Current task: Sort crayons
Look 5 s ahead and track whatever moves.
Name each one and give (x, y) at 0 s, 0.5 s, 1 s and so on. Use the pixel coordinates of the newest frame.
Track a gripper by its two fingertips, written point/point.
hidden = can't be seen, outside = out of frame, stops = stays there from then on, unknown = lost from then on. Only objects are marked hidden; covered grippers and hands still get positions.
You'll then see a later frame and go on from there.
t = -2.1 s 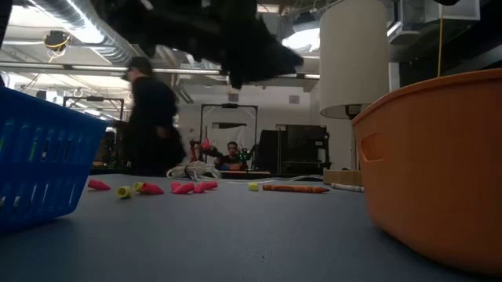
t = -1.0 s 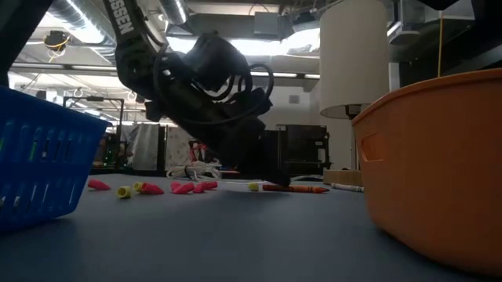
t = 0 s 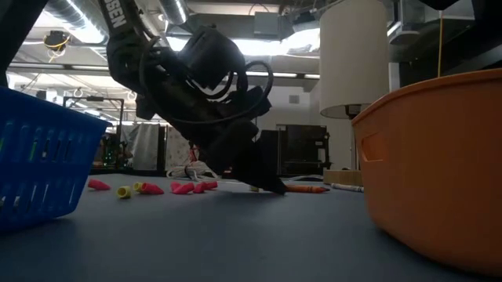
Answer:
orange crayon: (296, 189) (296, 189) (296, 189) (295, 179) (294, 162) (273, 136) (156, 81) hidden hidden hidden hidden
robot's left gripper: (282, 191)/(285, 193) (286, 180)/(290, 181) (275, 194)/(278, 196) (276, 196)/(277, 197) (281, 191)/(281, 191) (269, 137)/(269, 137) (145, 73)/(145, 72) outside outside outside (42, 82)/(44, 77)
robot's right gripper: outside outside outside outside outside/(461, 9) outside/(462, 10) outside/(458, 10) outside/(454, 9) outside/(445, 11) (412, 13)/(385, 24) (331, 87)/(324, 86)

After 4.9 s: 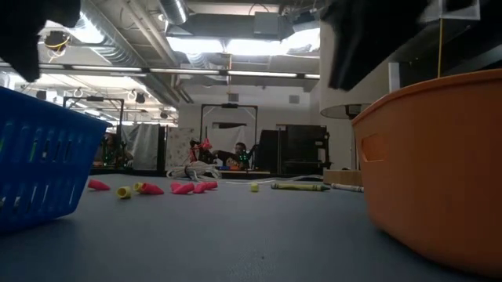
yellow-green crayon: (300, 187) (300, 187) (300, 187) (299, 187) (296, 187) (294, 159) (293, 132) (356, 80) (420, 28) (455, 60) hidden
gray crayon: (352, 188) (352, 188) (352, 188) (351, 188) (346, 188) (338, 188) (329, 188) (318, 188) (307, 189) (294, 189) (281, 189)
robot's left gripper: (29, 83)/(31, 78) (67, 72)/(68, 66) (68, 72)/(69, 66) (69, 72)/(69, 66) (77, 71)/(78, 66) (95, 80)/(95, 75) (123, 83)/(121, 78) (124, 98)/(122, 95) (127, 96)/(125, 91) stops
robot's right gripper: (345, 79)/(335, 78) (311, 139)/(309, 136) (294, 167)/(295, 167) (299, 188)/(300, 186) (294, 186)/(294, 186) (292, 184)/(292, 184) (289, 128)/(288, 128) outside outside outside/(489, 56) (431, 63)/(406, 81)

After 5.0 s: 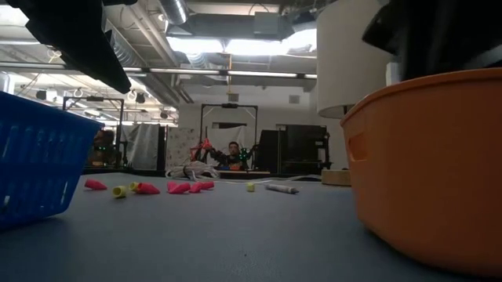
gray crayon: (282, 189) (270, 189) (265, 189) (265, 189) (266, 189) (268, 189) (266, 189) (232, 158) (186, 115) (146, 77) (148, 73)
yellow eraser cap: (250, 187) (250, 187) (250, 187) (250, 187) (250, 187) (248, 188) (242, 189) (236, 190) (232, 191) (227, 193) (227, 193)
robot's left gripper: (130, 93)/(127, 88) (130, 93)/(128, 88) (131, 91)/(129, 86) (135, 88)/(133, 82) (135, 88)/(133, 82) (135, 88)/(133, 83) (135, 88)/(133, 83) (139, 84)/(133, 81) (150, 71)/(143, 67) (144, 72)/(136, 67) (149, 64)/(140, 58)
robot's right gripper: (440, 60)/(412, 79) (296, 84)/(298, 90) (258, 106)/(267, 109) (257, 162)/(266, 161) (260, 179)/(269, 178) (268, 192)/(276, 190) (271, 191)/(272, 191) (227, 150)/(228, 151) (169, 90)/(170, 92) (155, 66)/(156, 68) (154, 70)/(155, 72)

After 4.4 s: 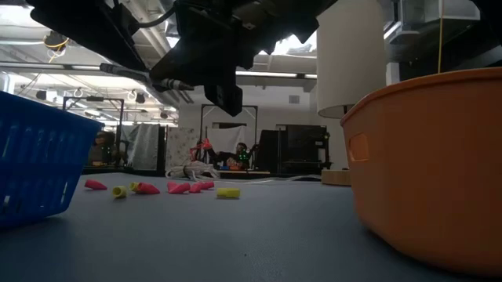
gray crayon: (146, 78) (148, 74) (150, 70) (152, 67) (152, 65) (152, 65) (152, 66) hidden hidden hidden hidden
robot's left gripper: (145, 72)/(136, 67) (148, 64)/(140, 58) (136, 65)/(124, 57) (135, 65)/(123, 57) (134, 64)/(125, 58) (130, 62)/(129, 62) (93, 55)/(91, 53) outside outside (62, 29)/(46, 10) outside
robot's right gripper: (155, 66)/(156, 68) (154, 70)/(155, 72) (154, 63)/(155, 66) (153, 52)/(153, 55) (151, 46)/(151, 49) (151, 50)/(151, 53) (169, 58)/(174, 82) (208, 96)/(211, 115) (210, 91)/(213, 111) (212, 68)/(214, 89) outside

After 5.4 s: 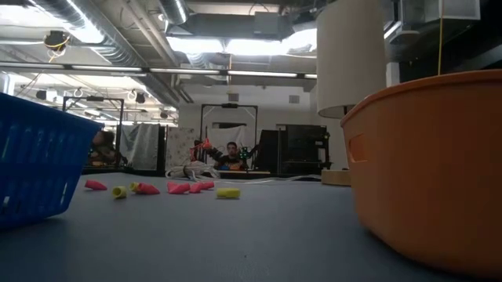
robot's left gripper: outside outside (146, 28)/(146, 28) (141, 73)/(141, 73) (132, 92)/(132, 92) (132, 68)/(132, 68) (136, 80)/(136, 80) (135, 83)/(135, 83) (135, 83)/(135, 83) (134, 69)/(134, 69) (134, 69)/(134, 69)
robot's right gripper: outside outside (402, 22)/(395, 29) (412, 61)/(405, 67) (412, 73)/(406, 79) (418, 61)/(408, 67) (424, 59)/(413, 66) (424, 60)/(413, 66) (424, 60)/(413, 66) (426, 55)/(414, 62) (412, 63)/(403, 69)

